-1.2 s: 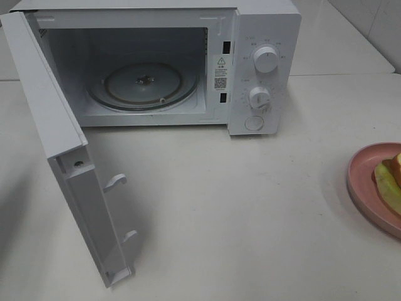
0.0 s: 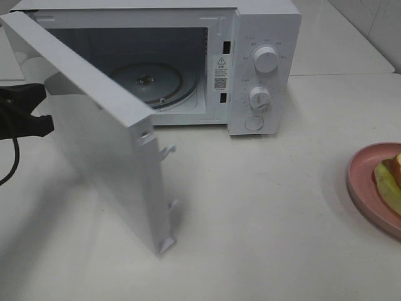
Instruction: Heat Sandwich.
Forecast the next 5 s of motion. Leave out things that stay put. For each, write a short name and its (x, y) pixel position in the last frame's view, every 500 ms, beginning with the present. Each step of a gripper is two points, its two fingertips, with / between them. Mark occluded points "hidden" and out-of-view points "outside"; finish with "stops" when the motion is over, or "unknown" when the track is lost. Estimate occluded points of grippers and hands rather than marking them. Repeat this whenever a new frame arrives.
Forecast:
white microwave door: (94, 129) (111, 102) (125, 80) (125, 77) stops
black robot gripper: (52, 125)/(44, 92) (101, 109)/(88, 81) (150, 93)/(132, 69) (195, 80)/(173, 58) (222, 81)/(200, 59) (227, 82)/(204, 62) (231, 82)/(207, 64) (223, 95)/(202, 78) (196, 124)/(185, 109) (147, 166)/(138, 141) outside

